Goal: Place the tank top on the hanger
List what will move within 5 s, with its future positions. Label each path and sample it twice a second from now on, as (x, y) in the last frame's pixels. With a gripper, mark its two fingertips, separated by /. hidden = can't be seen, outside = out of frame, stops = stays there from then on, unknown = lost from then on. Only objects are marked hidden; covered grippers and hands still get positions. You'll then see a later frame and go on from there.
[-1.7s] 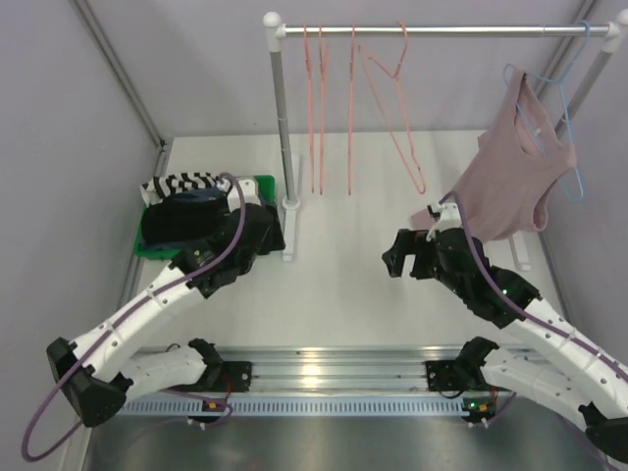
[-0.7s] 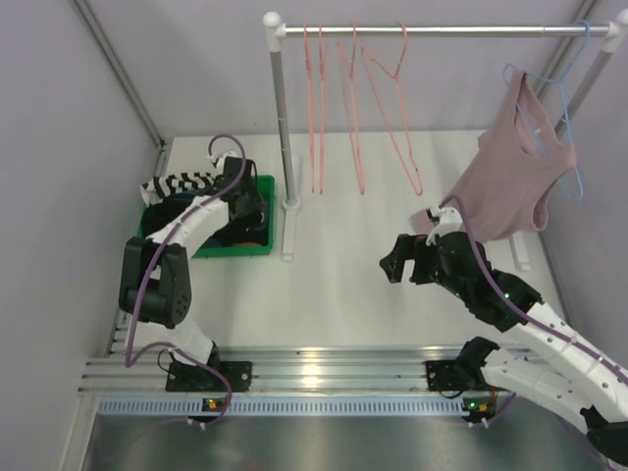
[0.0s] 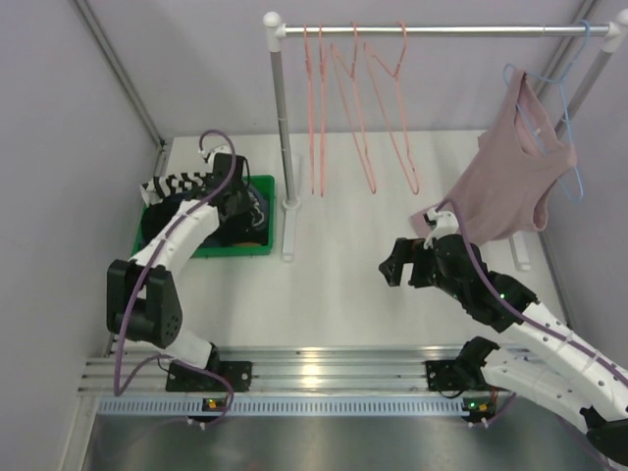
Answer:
black tank top: (203, 221) (212, 205) (221, 200) (232, 232) (235, 235) (235, 235) (240, 229) (254, 217) (277, 200) (293, 209) (309, 257)
robot's left gripper: (241, 204)/(242, 204) (219, 150)/(219, 150) (198, 129)/(198, 129) (219, 191)/(219, 191) (221, 200)/(221, 200) (223, 196)/(223, 196) (218, 182)/(218, 182) (196, 130)/(196, 130) (185, 95)/(185, 95) (197, 86)/(197, 86) (246, 191)/(246, 191)
robot's right gripper: (381, 266)/(413, 263) (379, 266)/(411, 262) (359, 271)/(386, 262) (305, 304)/(329, 289) (248, 290)/(278, 276) (241, 282)/(266, 273) (256, 266)/(257, 266) (296, 191)/(297, 191) (355, 132)/(355, 132) (386, 111)/(386, 111) (367, 224)/(367, 224)

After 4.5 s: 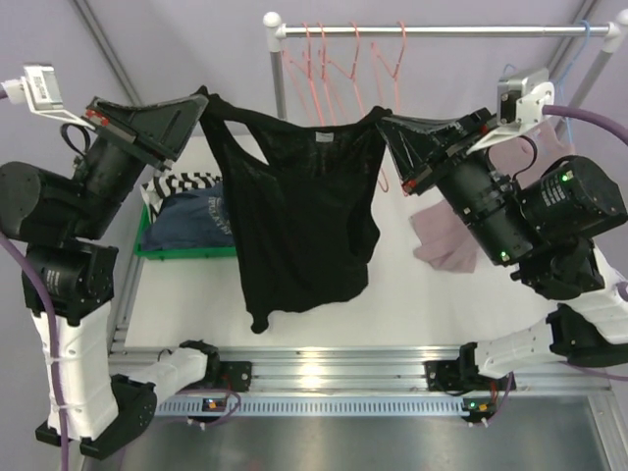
black tank top: (296, 210) (310, 261) (319, 291) stops
robot's left gripper: (203, 94)/(203, 94) (251, 207)/(251, 207) (280, 275)/(280, 275) (299, 287)/(306, 284) (285, 277)/(297, 273) (278, 262)/(293, 259) stops
robot's right gripper: (384, 116)/(385, 115) (365, 243)/(365, 243) (378, 287)/(378, 287) (369, 287)/(370, 287) (373, 294)/(385, 294) (393, 269)/(414, 272) (420, 209)/(445, 211) (388, 103)/(416, 98) (386, 116)/(400, 113) (387, 124)/(395, 122) (396, 121)/(396, 121)

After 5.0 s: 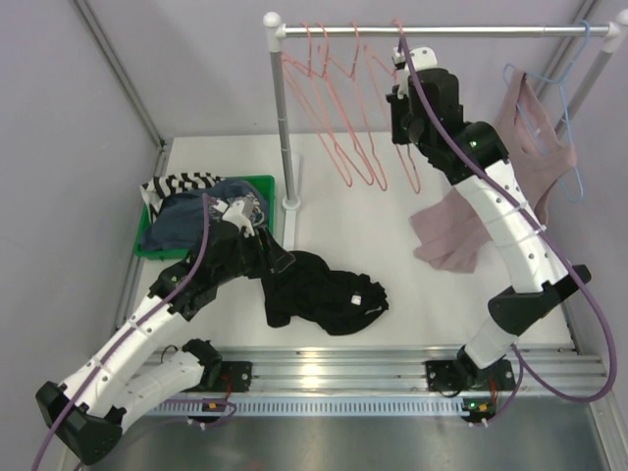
pink wire hanger: (395, 111) (403, 104) (417, 107) (434, 161) (432, 230) (426, 264) (422, 267) (421, 269) (417, 270) (413, 274) (411, 278)
robot's left gripper: (278, 260)/(293, 258) (279, 260)/(293, 258) (279, 261)/(294, 258) (285, 270)/(299, 267) (295, 285)/(307, 285) (296, 284)/(308, 285) (290, 285)/(302, 287) (294, 284)/(297, 284) (297, 278)/(297, 278) (293, 281)/(299, 283) (290, 285)/(296, 287)
robot's right gripper: (396, 120)/(397, 120) (403, 109)/(403, 109) (416, 113)/(417, 113) (437, 171)/(437, 170) (432, 261)/(433, 261) (424, 278)/(425, 278) (422, 281)/(423, 281) (422, 282)/(422, 281) (418, 282)/(419, 282) (414, 286)/(414, 286) (412, 290)/(413, 290)

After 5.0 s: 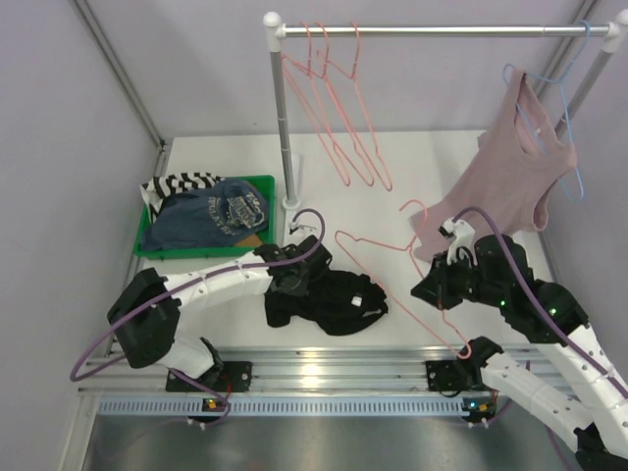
pink wire hanger: (411, 279) (410, 282) (410, 283) (402, 292) (394, 301) (378, 304) (365, 300) (351, 306) (345, 297) (341, 299) (336, 307)
robot's left gripper: (289, 286)/(296, 287) (291, 284)/(301, 286) (293, 286)/(293, 286) (295, 276)/(295, 276) (296, 274)/(296, 274) (298, 273)/(298, 273) (293, 278)/(293, 278) (291, 279)/(291, 279) (287, 278)/(287, 278) (285, 277)/(285, 277) (283, 272)/(285, 272)
robot's right gripper: (412, 290)/(412, 290) (411, 293)/(412, 293) (411, 294)/(411, 294) (407, 305)/(407, 305) (401, 318)/(401, 318) (385, 318)/(386, 318) (369, 312)/(370, 311) (352, 319)/(353, 319) (347, 309)/(347, 309) (345, 313)/(345, 312) (343, 323)/(344, 323)

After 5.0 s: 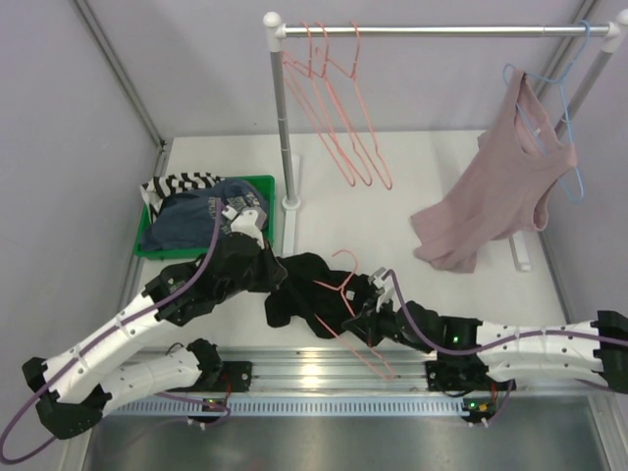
pink wire hanger: (336, 308) (339, 305) (335, 303) (325, 304) (316, 305) (307, 305) (302, 308) (299, 309) stops
robot's left gripper: (283, 272)/(285, 272) (272, 276)/(286, 276) (280, 274)/(293, 275) (285, 258)/(300, 265) (297, 264)/(310, 274) (297, 267)/(310, 277) (294, 262)/(306, 270) (301, 267)/(302, 267) (298, 264)/(298, 264) stops
robot's right gripper: (344, 323)/(344, 322) (346, 317)/(346, 317) (342, 315)/(342, 315) (332, 314)/(332, 314) (319, 313)/(320, 312) (312, 313)/(313, 313) (309, 310)/(309, 310) (307, 310)/(307, 309) (307, 312)/(317, 302) (344, 291)/(353, 287) (348, 318)/(354, 316)

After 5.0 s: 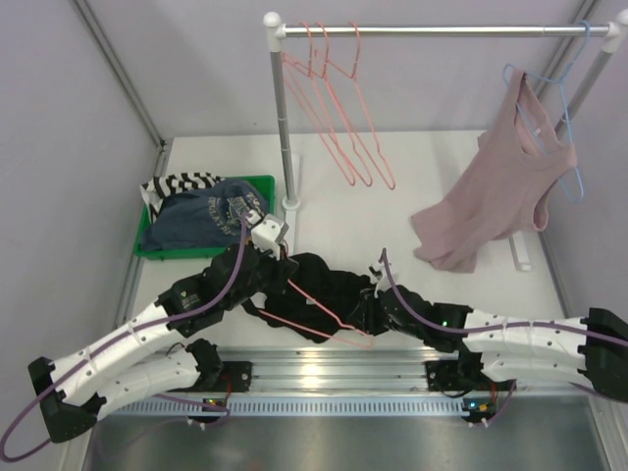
pink wire hanger: (297, 304) (297, 305) (296, 303) (293, 295) (288, 285) (284, 281) (277, 278) (278, 278) (281, 277) (294, 276) (303, 274)
robot's left gripper: (295, 263)/(296, 263) (295, 264)/(296, 264) (296, 264)/(296, 264) (286, 252)/(286, 253) (276, 243)/(277, 243) (272, 241)/(273, 241) (263, 238)/(264, 238) (263, 239)/(264, 239) (265, 240)/(266, 240) (281, 235)/(281, 235) (291, 233)/(291, 233)
robot's right gripper: (348, 319)/(354, 317) (342, 321)/(349, 318) (344, 315)/(344, 315) (365, 307)/(365, 307) (372, 311)/(373, 311) (376, 300)/(376, 300) (381, 293)/(382, 293) (383, 289)/(384, 289) (379, 283)/(380, 283) (361, 271)/(361, 271) (350, 263)/(350, 263)

